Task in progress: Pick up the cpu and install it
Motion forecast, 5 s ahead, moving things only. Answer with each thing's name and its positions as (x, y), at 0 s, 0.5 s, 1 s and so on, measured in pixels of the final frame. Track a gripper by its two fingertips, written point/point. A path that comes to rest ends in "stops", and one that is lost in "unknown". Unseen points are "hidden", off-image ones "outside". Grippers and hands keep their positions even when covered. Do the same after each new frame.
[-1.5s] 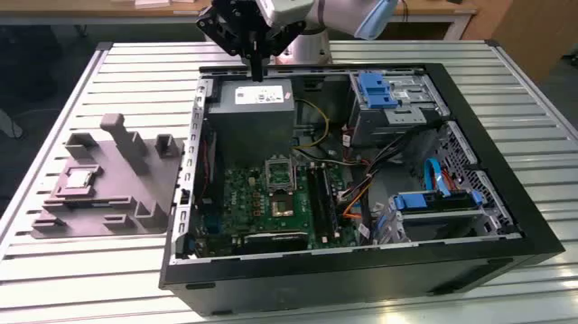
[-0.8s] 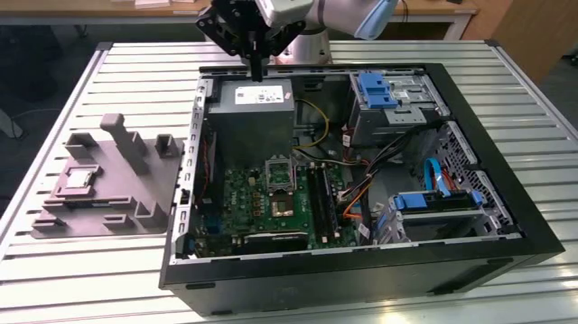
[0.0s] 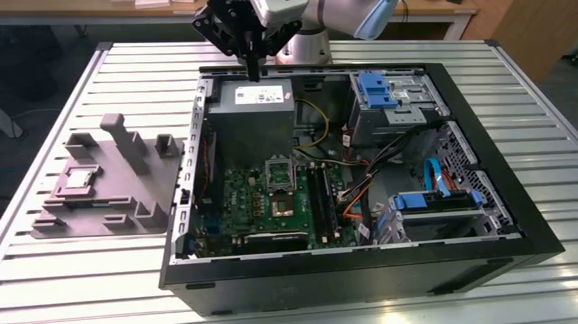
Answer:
gripper: (256, 82)/(256, 82) (256, 82)/(255, 82) (251, 83)/(251, 83) (250, 83)/(250, 83) (248, 83)/(248, 83) (248, 83)/(247, 83) (247, 83)/(247, 83) stops

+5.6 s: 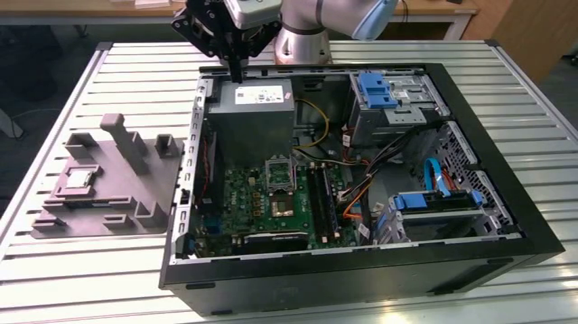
gripper: (240, 84)/(240, 84) (238, 84)/(238, 84) (235, 84)/(235, 84) (233, 84)/(232, 84) (231, 84)/(231, 84) (229, 84)/(229, 84) (228, 84)/(227, 84) (226, 84)/(226, 84) (225, 85)/(224, 85) stops

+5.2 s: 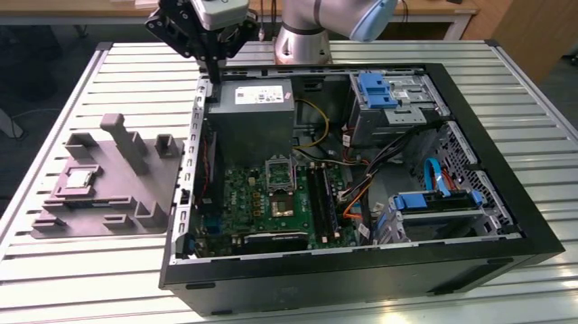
gripper: (220, 85)/(219, 85) (217, 85)/(217, 85) (215, 85)/(214, 85) (212, 85)/(212, 85) (210, 85)/(209, 85) (207, 86)/(206, 86) (204, 86)/(204, 86) (202, 86)/(202, 86) stops

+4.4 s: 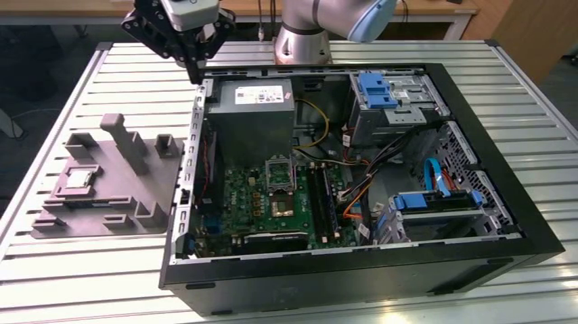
gripper: (200, 86)/(200, 86) (199, 86)/(199, 86) (198, 86)/(197, 86) (197, 86)/(196, 86) (195, 87)/(194, 87) (192, 87)/(192, 87) (190, 87)/(189, 87) (188, 87)/(187, 87) stops

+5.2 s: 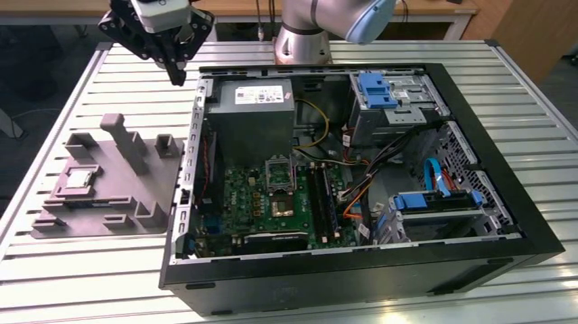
gripper: (182, 88)/(182, 88) (180, 88)/(180, 88) (179, 88)/(178, 88) (176, 88)/(176, 88) (175, 89)/(175, 89) (173, 89)/(173, 89) (172, 89)/(171, 89) (170, 89)/(170, 89) (168, 89)/(168, 89) (165, 90)/(165, 90) (163, 90)/(162, 90)

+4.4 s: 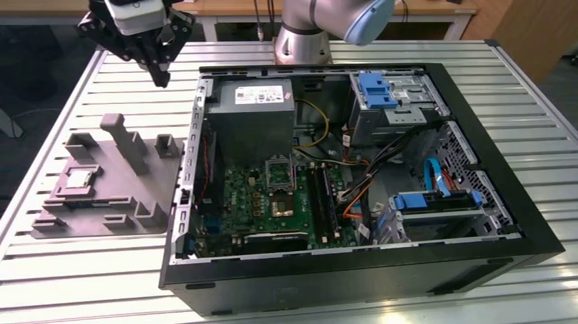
gripper: (166, 89)/(165, 89) (163, 90)/(163, 90) (160, 90)/(160, 90) (158, 90)/(157, 90) (155, 90)/(155, 90) (153, 91)/(152, 91) (150, 91)/(150, 91) (148, 91)/(148, 91) (146, 91)/(145, 91) (142, 91)/(141, 91) (139, 92)/(139, 92)

